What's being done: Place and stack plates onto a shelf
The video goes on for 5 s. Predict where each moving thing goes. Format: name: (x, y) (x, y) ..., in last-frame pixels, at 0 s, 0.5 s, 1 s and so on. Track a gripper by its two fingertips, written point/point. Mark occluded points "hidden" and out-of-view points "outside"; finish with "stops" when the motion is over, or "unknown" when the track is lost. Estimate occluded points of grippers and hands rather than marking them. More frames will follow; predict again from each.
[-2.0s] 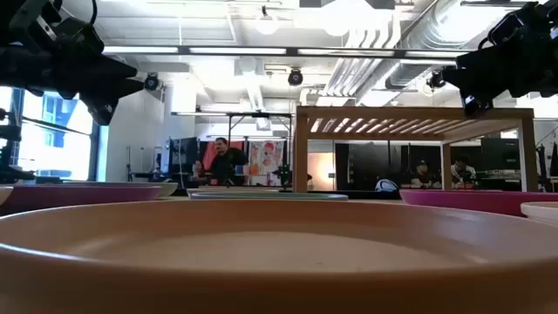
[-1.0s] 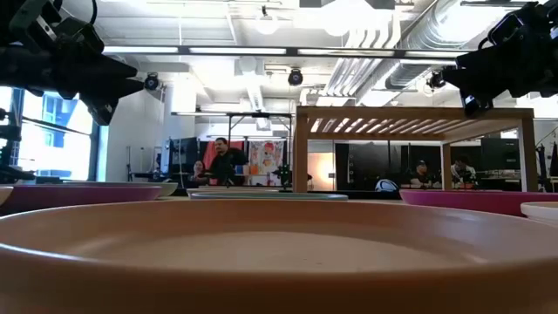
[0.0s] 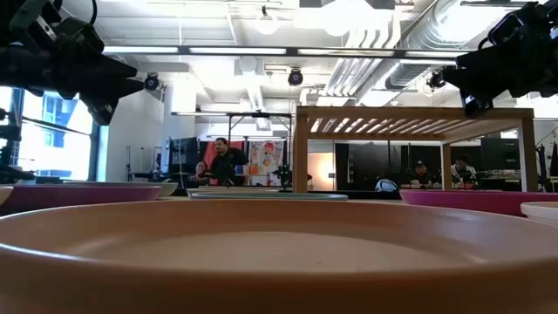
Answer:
robot's left gripper: (144, 86)/(138, 75) (145, 85)/(139, 75) (148, 88)/(145, 76) (147, 89)/(145, 75) (147, 89)/(145, 75) (151, 87)/(151, 73) (148, 15)/(144, 0) (167, 7)/outside (169, 9)/outside (165, 23)/(165, 12) (165, 23)/(165, 12)
robot's right gripper: (456, 65)/(444, 76) (456, 65)/(445, 76) (456, 65)/(445, 76) (456, 65)/(444, 76) (456, 62)/(444, 76) (451, 38)/(440, 54) outside outside (416, 10)/(417, 26) (420, 73)/(426, 85) (440, 132)/(446, 137)

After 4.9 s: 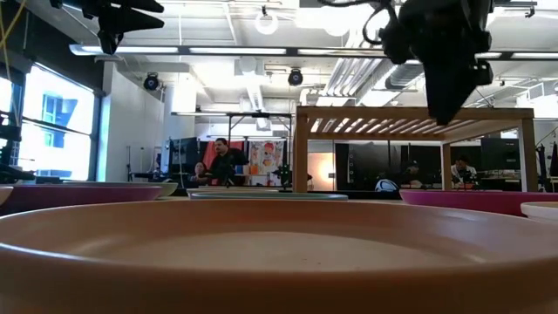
pink plate: (497, 202) (497, 202) (497, 202) (497, 202) (495, 197) (476, 168) (444, 130) (411, 90) (378, 50) (344, 10) (365, 46)
robot's right gripper: (436, 118)/(442, 125) (449, 178)/(454, 177) (455, 207)/(459, 203) (463, 216)/(467, 211) (472, 208)/(472, 208) (452, 149)/(452, 149) (427, 91)/(427, 91) (399, 1)/(399, 1) outside outside (345, 24)/(345, 24)

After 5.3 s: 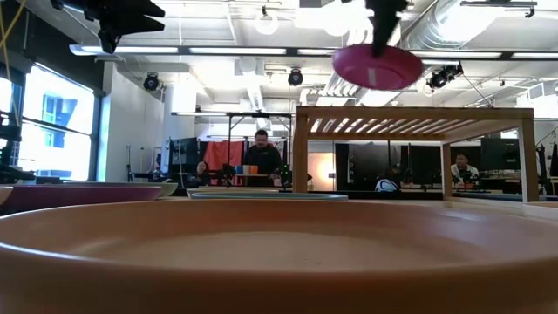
pink plate: (378, 67) (428, 93) (436, 98) (445, 103) stops
robot's left gripper: (166, 27)/(166, 16) (166, 29)/(167, 19) (166, 30)/(167, 20) (166, 30)/(167, 20) (165, 32)/(166, 23) (158, 48)/(159, 39) (156, 79)/(159, 68) (153, 117)/(159, 107) (144, 151)/(153, 143) (144, 176)/(156, 168) (140, 191)/(152, 185)
robot's right gripper: (378, 59)/(378, 59) (425, 92)/(425, 92) (435, 107)/(435, 107) (433, 110)/(433, 110) (427, 105)/(429, 103) (396, 53)/(401, 58) (390, 20)/(395, 29) (391, 13)/(397, 21) stops

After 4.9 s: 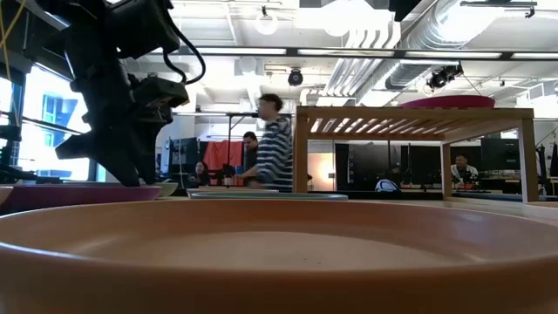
purple plate: (65, 198) (65, 196) (66, 191) (76, 180) (85, 169) (96, 157) (114, 142) (139, 119) (184, 70) (217, 49) (236, 37)
robot's left gripper: (141, 191)/(152, 185) (135, 196)/(148, 191) (129, 205)/(141, 201) (128, 202)/(130, 202) (128, 168)/(129, 167) (131, 111)/(131, 111) (126, 100)/(126, 99) (131, 77)/(131, 77) (153, 31)/(153, 31) (168, 34)/(168, 34) (179, 34)/(179, 34)
robot's right gripper: (394, 13)/(398, 20) (394, 13)/(398, 20) (395, 13)/(398, 21) (395, 13)/(398, 21) (393, 15)/(397, 22) (387, 12)/(391, 19) (380, 9)/(385, 17) (376, 7)/(382, 15) (359, 21)/(367, 29) (319, 20)/(330, 31) (309, 26)/(321, 36)

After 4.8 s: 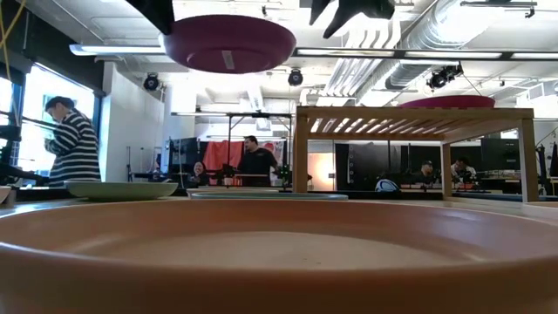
purple plate: (228, 44) (248, 28) (252, 25) (255, 26) (258, 30) (289, 52) (334, 43) (357, 54) (381, 66) (404, 77) (427, 85)
robot's left gripper: (174, 34)/(174, 34) (195, 26)/(195, 26) (201, 22)/(201, 22) (205, 20)/(203, 20) (211, 25)/(201, 28) (214, 23)/(205, 27) (217, 33)/(212, 38) (213, 53)/(211, 58) (206, 68)/(206, 72) (200, 74)/(201, 78) (199, 79)/(200, 82)
robot's right gripper: (314, 26)/(325, 36) (305, 26)/(316, 36) (306, 29)/(313, 35) (307, 34)/(308, 34) (310, 37)/(310, 37) (336, 47)/(336, 47) (370, 37)/(370, 37) (387, 56)/(387, 56) (409, 70)/(409, 70) (444, 70)/(444, 70) (469, 76)/(469, 76)

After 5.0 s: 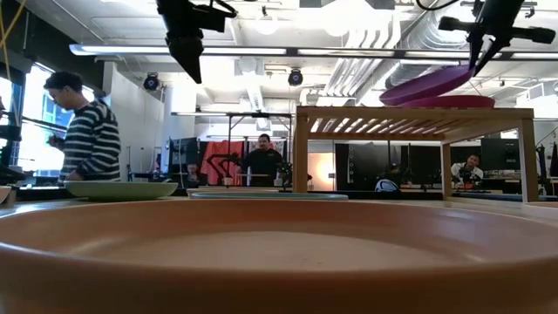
purple plate: (427, 85) (433, 88) (434, 90) (438, 92) (441, 94) stops
robot's right gripper: (469, 76)/(469, 76) (477, 78)/(477, 78) (480, 80)/(480, 80) (484, 84)/(484, 84) (484, 85)/(484, 85) (483, 85)/(483, 85) (483, 85)/(483, 85) (483, 85)/(484, 85) (483, 85)/(483, 85) (478, 84)/(490, 85) (460, 81)/(472, 84)

